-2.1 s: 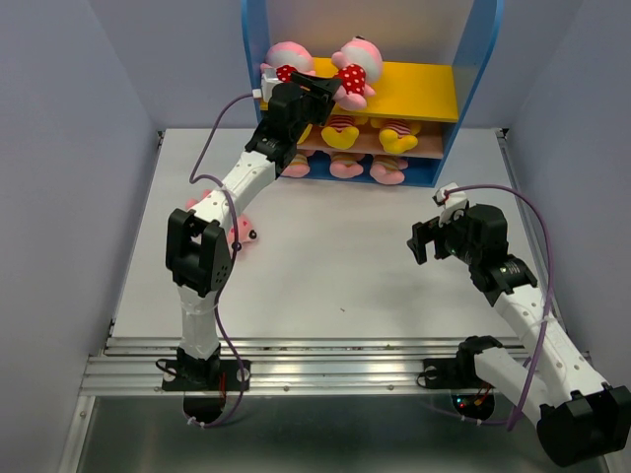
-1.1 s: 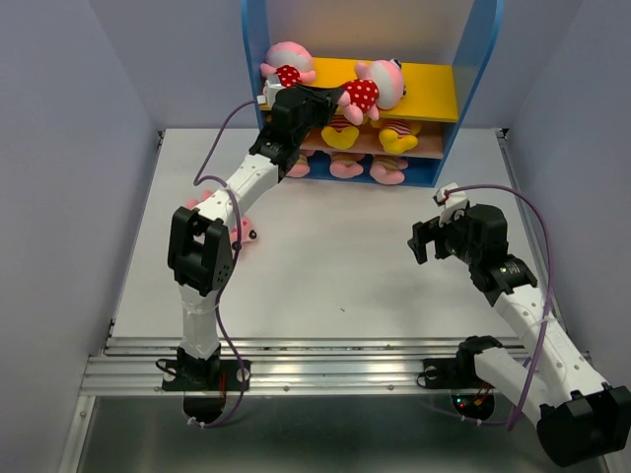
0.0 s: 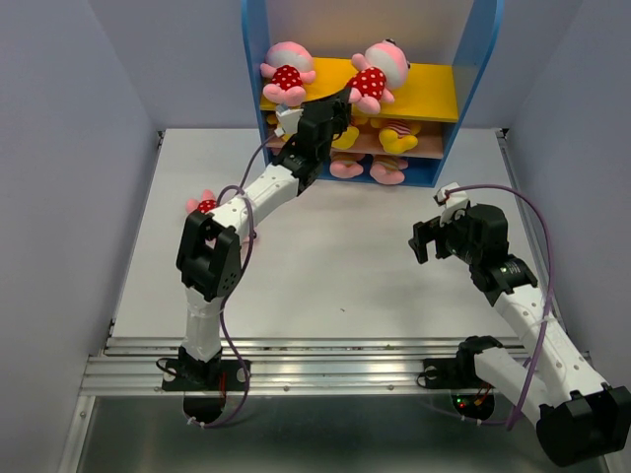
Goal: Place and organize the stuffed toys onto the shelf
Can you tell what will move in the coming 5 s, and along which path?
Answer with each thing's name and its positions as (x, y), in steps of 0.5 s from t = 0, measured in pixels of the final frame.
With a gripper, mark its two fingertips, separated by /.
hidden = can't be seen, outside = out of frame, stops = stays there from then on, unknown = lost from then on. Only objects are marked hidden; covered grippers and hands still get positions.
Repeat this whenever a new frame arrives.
pink plush toy in red polka-dot dress: (380, 74) (357, 78) stops
robot's left gripper: (347, 94)/(346, 89) (334, 100)/(333, 95) (338, 106)/(336, 101) (341, 117)/(331, 89) (341, 126)/(330, 98) (337, 114)/(324, 87) (330, 136)/(323, 107) (226, 142)/(252, 132) (201, 203)/(238, 207) (186, 210)/(224, 210) (184, 210)/(223, 210)
robot's right gripper: (408, 241)/(439, 225) (408, 241)/(439, 225) (409, 240)/(440, 225) (410, 240)/(441, 225) (411, 240)/(441, 225) (411, 242)/(441, 228) (412, 242)/(442, 228) (399, 258)/(417, 230) (378, 148)/(396, 121) (357, 124)/(374, 107) (365, 110)/(371, 105)

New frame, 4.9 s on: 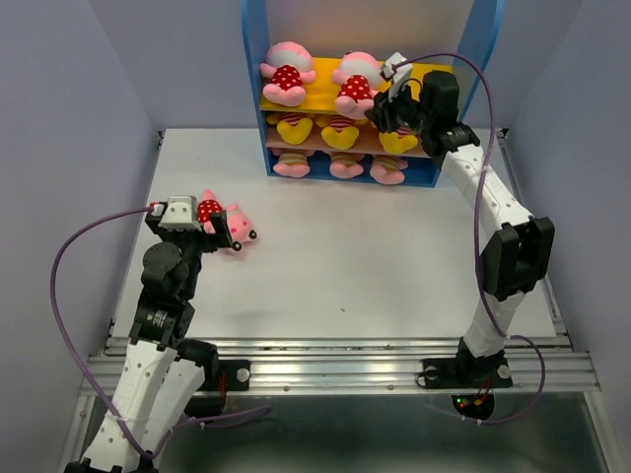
pink plush toy in red polka-dot dress: (223, 223) (223, 223) (223, 223) (223, 223) (223, 223) (223, 222) (224, 221) (279, 250) (349, 287) (376, 306) (373, 302)
robot's left gripper: (185, 210)/(223, 211) (184, 210)/(223, 210) (184, 210)/(223, 210) (185, 210)/(224, 210) (202, 217)/(233, 209) (204, 239)/(220, 218) (218, 234)/(222, 229) (271, 207)/(271, 207) (345, 288)/(345, 288) (366, 305)/(366, 305) (361, 302)/(361, 302)
robot's right gripper: (364, 113)/(372, 105) (363, 103)/(366, 99) (356, 107)/(372, 91) (361, 108)/(387, 82) (374, 209)/(391, 181) (377, 251)/(391, 225) (377, 251)/(391, 224) (383, 263)/(393, 230) (394, 274)/(386, 232) (394, 293)/(384, 255) (386, 287)/(382, 248)

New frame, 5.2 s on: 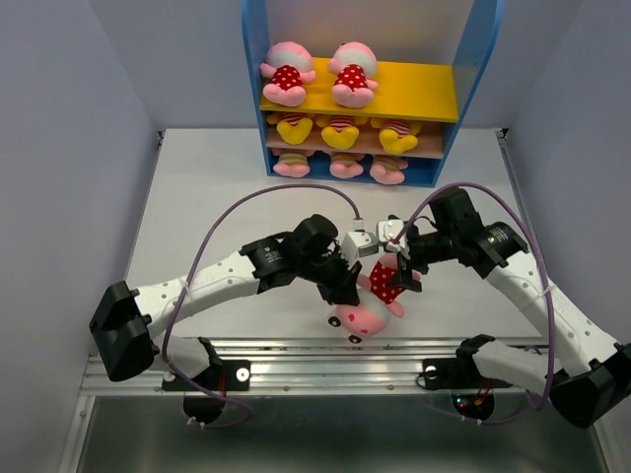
pink plush toy in red polka-dot dress: (372, 301) (369, 286) (383, 233) (370, 212) (366, 206) (365, 206) (364, 206) (354, 208) (355, 225) (363, 229) (369, 230)
robot's left gripper: (359, 302)/(359, 302) (346, 278)/(357, 294) (288, 226)/(312, 240) (314, 228)/(336, 226) (333, 213)/(347, 206) (336, 215)/(349, 207) (339, 207)/(340, 207) (331, 205)/(331, 205) (332, 213)/(332, 213) (347, 217)/(347, 217) (351, 215)/(351, 215)
robot's right gripper: (383, 285)/(380, 247) (374, 270)/(374, 269) (405, 219)/(405, 219) (400, 203)/(401, 203) (389, 209)/(389, 209) (388, 206)/(388, 206) (386, 208)/(386, 208) (383, 231)/(400, 210) (402, 275)/(397, 235) (394, 278)/(386, 243) (393, 266)/(390, 247)

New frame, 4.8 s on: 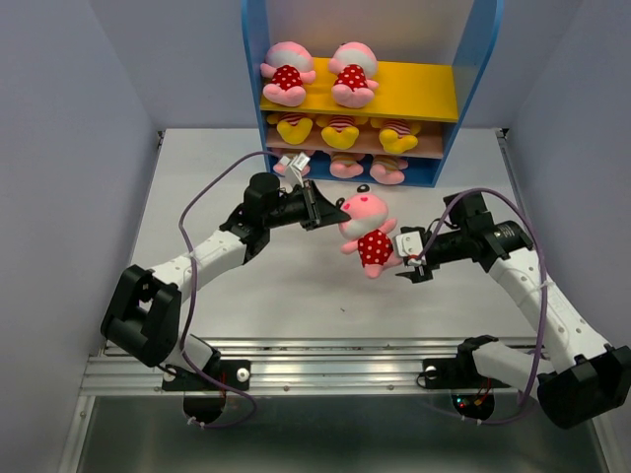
pink plush toy in red polka-dot dress: (368, 232) (373, 224) (381, 214) (391, 157) (400, 123) (408, 99) (417, 82) (424, 80) (422, 80) stops
robot's left gripper: (349, 216)/(349, 216) (353, 212)/(353, 212) (303, 190)/(317, 190) (241, 215)/(268, 221) (233, 221)/(262, 228) (229, 220)/(259, 226) stops
robot's right gripper: (394, 275)/(388, 248) (391, 251)/(391, 250) (396, 223)/(396, 223) (409, 161)/(409, 160) (430, 102)/(430, 101) (435, 87)/(436, 86) (422, 94)/(422, 94) (434, 94)/(436, 91) (432, 93)/(435, 90) (430, 101)/(434, 94) (428, 107)/(439, 89)

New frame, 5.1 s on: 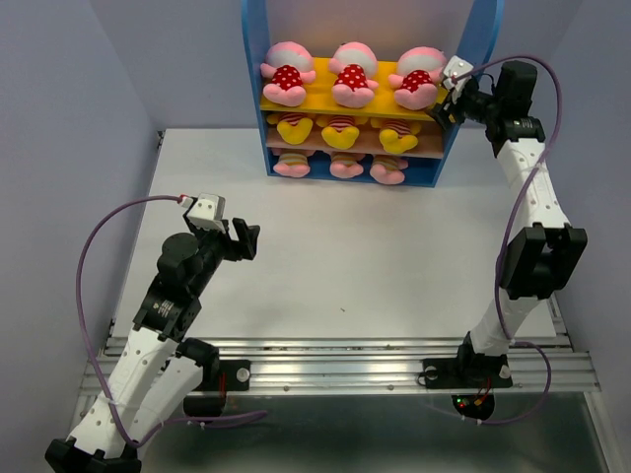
pink plush toy in red polka-dot dress: (418, 77) (419, 77) (419, 77) (420, 77) (421, 78) (427, 77) (436, 77) (420, 78) stops
robot's right gripper: (425, 110)/(441, 85) (427, 101)/(449, 68) (430, 104)/(455, 69) (412, 82)/(416, 78) (419, 88)/(424, 86) (427, 100)/(430, 98) (438, 102)/(442, 101) (431, 104)/(448, 97) (416, 106)/(445, 88) (400, 110)/(427, 85) (403, 107)/(424, 88)

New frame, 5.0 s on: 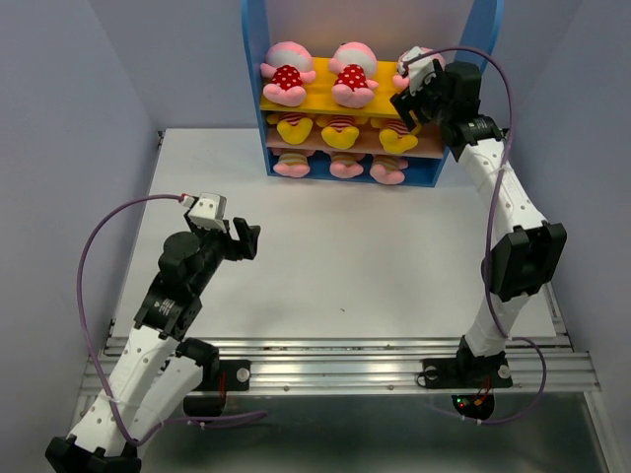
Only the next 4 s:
pink plush toy in red polka-dot dress: (421, 78) (422, 79) (414, 78) (404, 76) (399, 74) stops
robot's right gripper: (400, 108)/(424, 87) (411, 98)/(419, 92) (403, 92)/(407, 89) (392, 86)/(396, 84) (379, 94)/(403, 85) (382, 84)/(414, 71) (409, 130)/(446, 116) (431, 197)/(468, 195) (450, 221)/(486, 228)

